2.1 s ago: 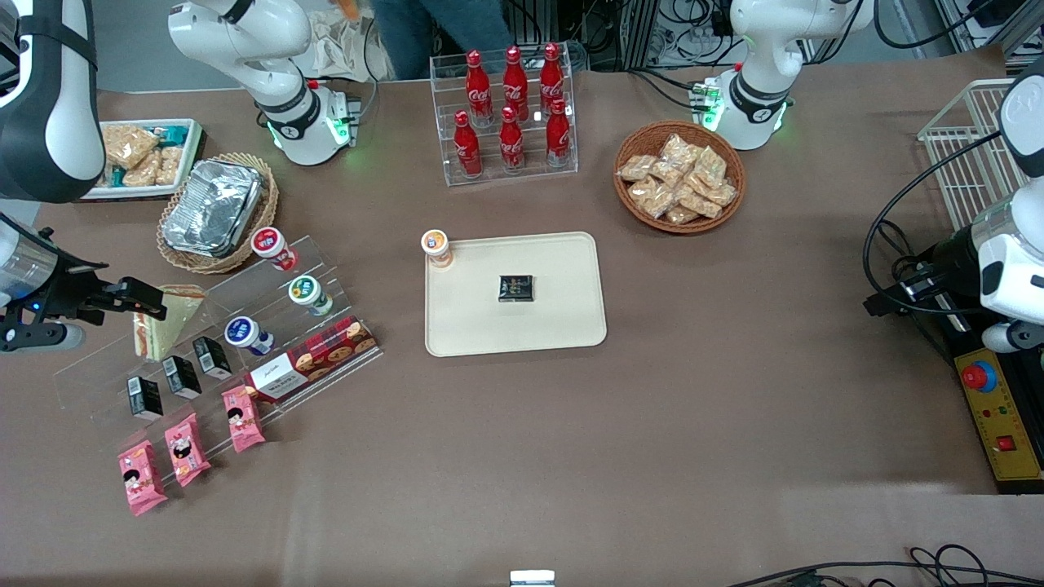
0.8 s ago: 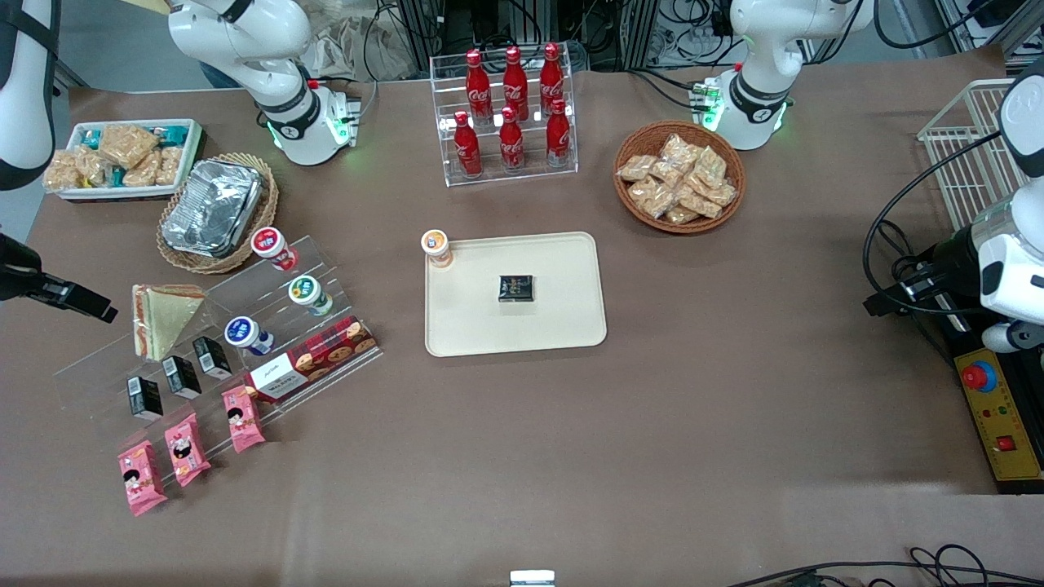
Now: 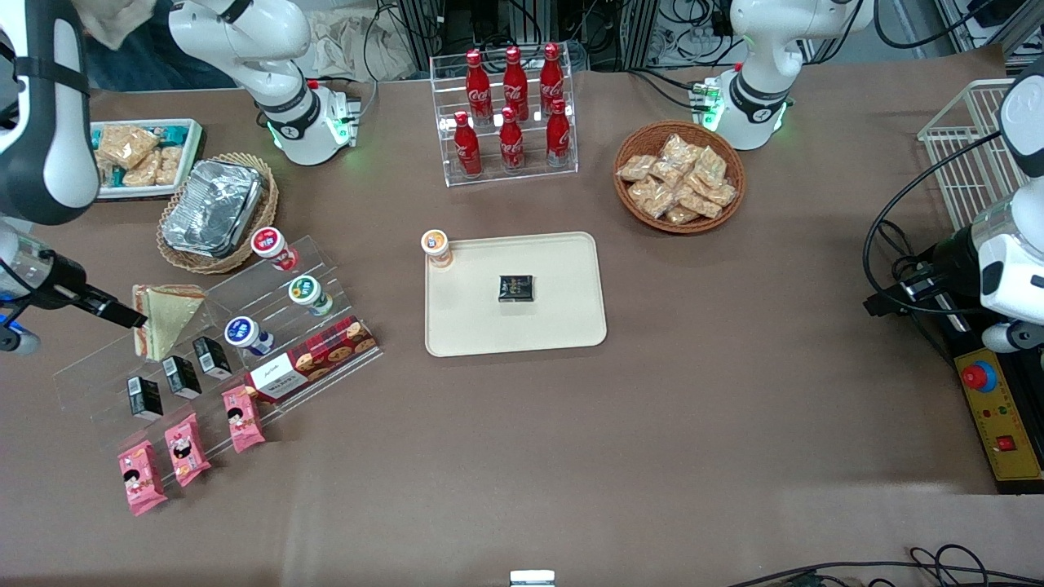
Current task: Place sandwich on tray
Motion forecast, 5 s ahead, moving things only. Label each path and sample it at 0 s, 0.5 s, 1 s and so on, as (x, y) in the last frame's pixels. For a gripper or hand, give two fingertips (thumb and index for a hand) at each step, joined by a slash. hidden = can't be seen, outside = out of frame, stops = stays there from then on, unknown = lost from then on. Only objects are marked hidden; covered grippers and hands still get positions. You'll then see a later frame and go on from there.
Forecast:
wrapped triangular sandwich: (163, 318) (163, 318) (163, 318) (156, 327) (146, 339) (146, 353) (170, 371) (237, 369) (284, 376) (379, 344) (422, 337)
left gripper: (142, 324)/(145, 316) (165, 326)/(168, 318) (172, 329)/(176, 319) (166, 333)/(171, 321) (155, 338)/(161, 322) (153, 344)/(161, 327) (166, 353)/(182, 339) (219, 358)/(236, 347) (265, 372)/(278, 358) (359, 348)/(366, 332) (407, 344)/(412, 327)

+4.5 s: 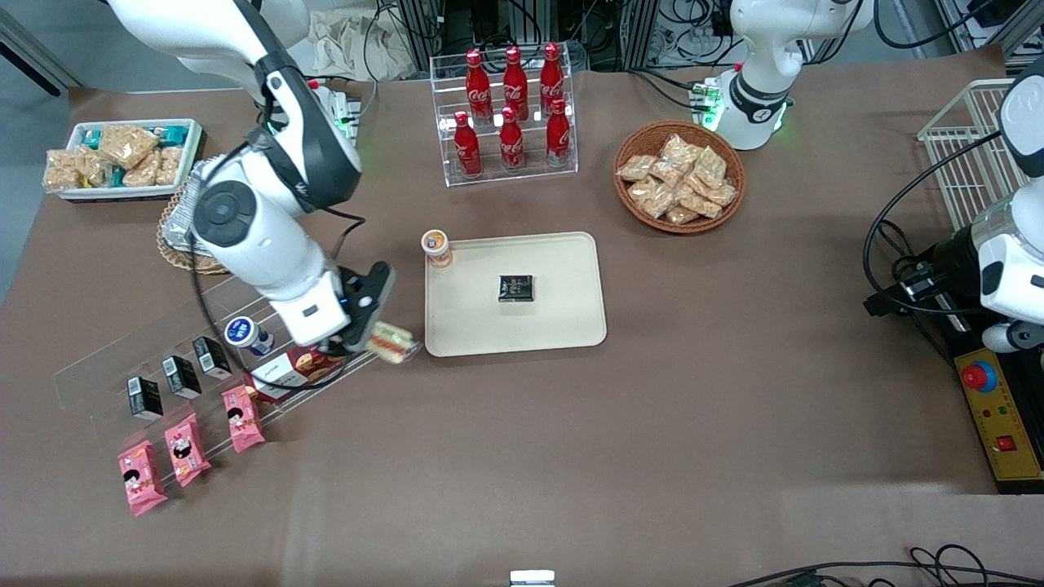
wrapped triangular sandwich: (388, 341) (425, 337) (463, 333) (499, 329) (499, 330) (502, 336) (502, 336) (502, 336) (502, 335) (499, 324) (498, 316)
left gripper: (369, 346)/(375, 329) (411, 344)/(416, 327) (454, 341)/(456, 325) (496, 339)/(496, 323) (496, 339)/(496, 323) (496, 349)/(496, 333) (495, 349)/(495, 333) (495, 350)/(495, 333) (494, 350)/(494, 332) (483, 345)/(485, 317) (469, 330)/(476, 302)
human hand: outside outside outside outside outside outside outside outside outside (415, 19)/(413, 37) (455, 41)/(450, 55)

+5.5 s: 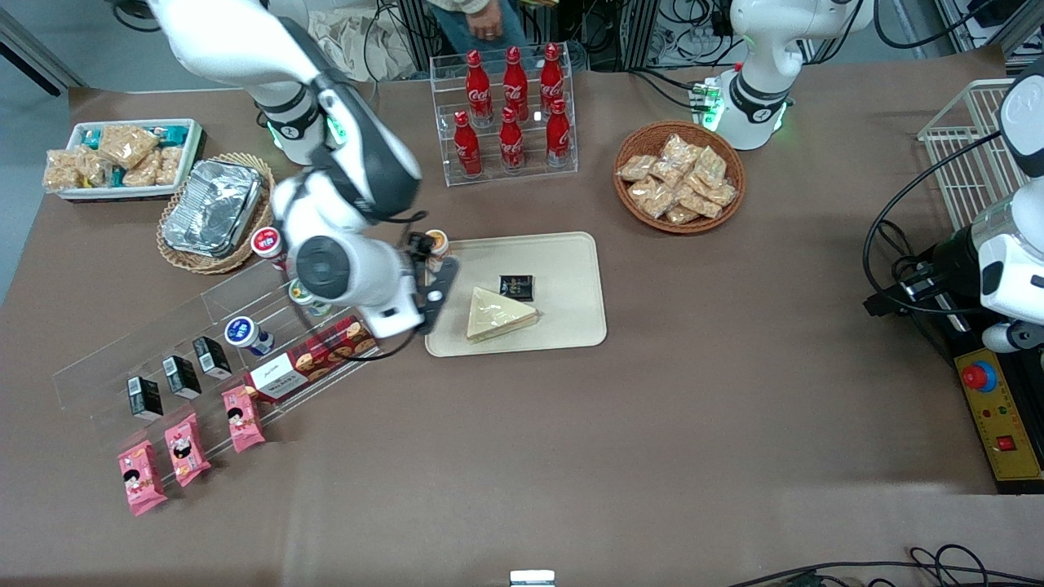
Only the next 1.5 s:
left gripper: (411, 323)/(421, 297) (288, 308)/(282, 284) (191, 319)/(183, 298) (128, 313)/(120, 291)
human hand: (499, 26)/(494, 39) outside (551, 38)/(543, 51) (564, 30)/(557, 43)

